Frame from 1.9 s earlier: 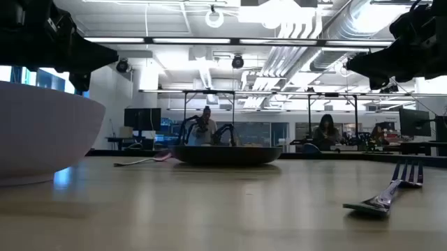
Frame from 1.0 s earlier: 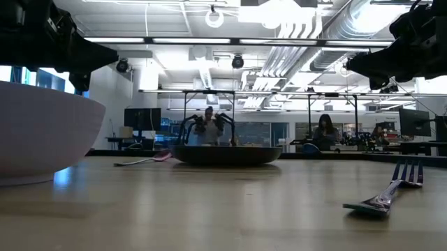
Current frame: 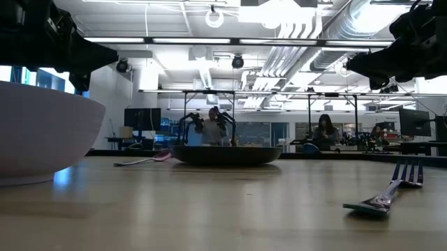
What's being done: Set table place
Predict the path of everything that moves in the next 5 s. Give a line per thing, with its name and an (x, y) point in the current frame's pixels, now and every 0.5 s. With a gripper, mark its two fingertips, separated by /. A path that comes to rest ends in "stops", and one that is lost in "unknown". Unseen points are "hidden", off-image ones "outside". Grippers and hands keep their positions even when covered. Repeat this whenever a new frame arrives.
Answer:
robot's left gripper: (120, 49)/(120, 46) (120, 49)/(120, 46) (120, 49)/(120, 46) (120, 47)/(120, 44) (120, 47)/(119, 44) (120, 49)/(120, 45) (120, 49)/(120, 45) (119, 32)/(118, 28) (118, 46)/(117, 38) (122, 45)/(118, 26) (121, 42)/(118, 24)
robot's right gripper: (350, 65)/(348, 67) (350, 65)/(348, 67) (350, 65)/(348, 67) (350, 64)/(348, 67) (349, 62)/(348, 67) (344, 65)/(344, 69) (342, 73)/(343, 79) (334, 61)/(334, 81) (334, 54)/(333, 75) (334, 49)/(332, 71) (334, 45)/(332, 66)

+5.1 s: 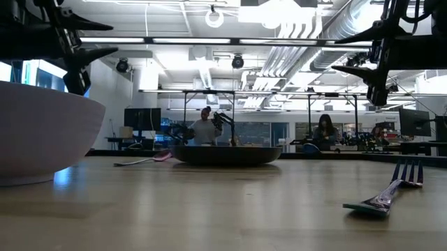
robot's left gripper: (120, 39)/(116, 21) (122, 43)/(119, 26) (115, 33)/(109, 13) (119, 42)/(114, 23) (118, 42)/(114, 23) (119, 53)/(116, 35) (119, 53)/(116, 35) (120, 53)/(117, 35) (116, 53)/(112, 34) (116, 53)/(112, 34) (114, 51)/(109, 31)
robot's right gripper: (334, 45)/(332, 66) (333, 47)/(331, 68) (334, 46)/(332, 68) (314, 64)/(318, 83) (301, 89)/(312, 104) (291, 114)/(303, 124) (276, 134)/(288, 141) (277, 140)/(289, 147) (275, 138)/(287, 146) (289, 127)/(300, 134) (293, 85)/(301, 93)

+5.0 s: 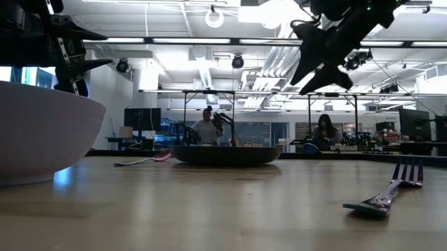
robot's left gripper: (114, 51)/(109, 31) (93, 45)/(89, 24) (90, 57)/(89, 37) (78, 65)/(77, 45) (77, 66)/(76, 45) (66, 65)/(66, 43) (62, 70)/(59, 49) (37, 92)/(32, 75) (39, 96)/(35, 81) (44, 99)/(42, 85) (45, 84)/(43, 68)
robot's right gripper: (293, 85)/(301, 93) (291, 46)/(294, 58) (302, 23)/(301, 40) outside/(321, 18) outside/(329, 17) (337, 4)/(330, 23) (337, 2)/(330, 21) outside/(337, 11) outside/(337, 18) stops

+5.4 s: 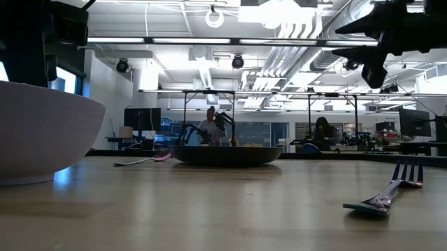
robot's left gripper: (50, 83)/(48, 68) (47, 86)/(45, 71) (50, 89)/(48, 76) (50, 89)/(48, 76) (51, 85)/(49, 71) (41, 83)/(38, 66) (39, 85)/(36, 69) (36, 88)/(33, 73) (36, 87)/(33, 73) (40, 88)/(37, 73) (40, 88)/(37, 73)
robot's right gripper: (335, 33)/(332, 51) (331, 38)/(330, 55) (320, 74)/(324, 85) (314, 63)/(316, 75) (314, 61)/(316, 74) (316, 66)/(319, 82) (315, 57)/(318, 74) (316, 80)/(322, 96) (313, 90)/(320, 105) (305, 104)/(314, 117) (286, 113)/(296, 123)

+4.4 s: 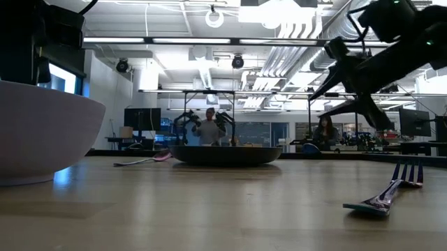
robot's right gripper: (308, 102)/(317, 115) (291, 113)/(301, 124) (281, 114)/(291, 125) (287, 121)/(297, 130) (286, 130)/(296, 139) (276, 141)/(287, 150) (273, 146)/(284, 155) stops

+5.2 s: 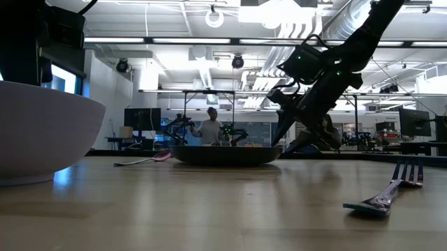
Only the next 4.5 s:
robot's left gripper: (42, 89)/(40, 76) (35, 88)/(32, 74) (30, 83)/(32, 67) (44, 81)/(46, 65) (44, 82)/(44, 66) (49, 83)/(49, 68) (69, 62)/(67, 44) outside outside outside
robot's right gripper: (273, 146)/(284, 154) (273, 145)/(284, 154) (273, 145)/(284, 154) (273, 145)/(284, 153) (271, 143)/(282, 152) (269, 141)/(280, 150) (269, 141)/(280, 150) (268, 139)/(278, 149) stops

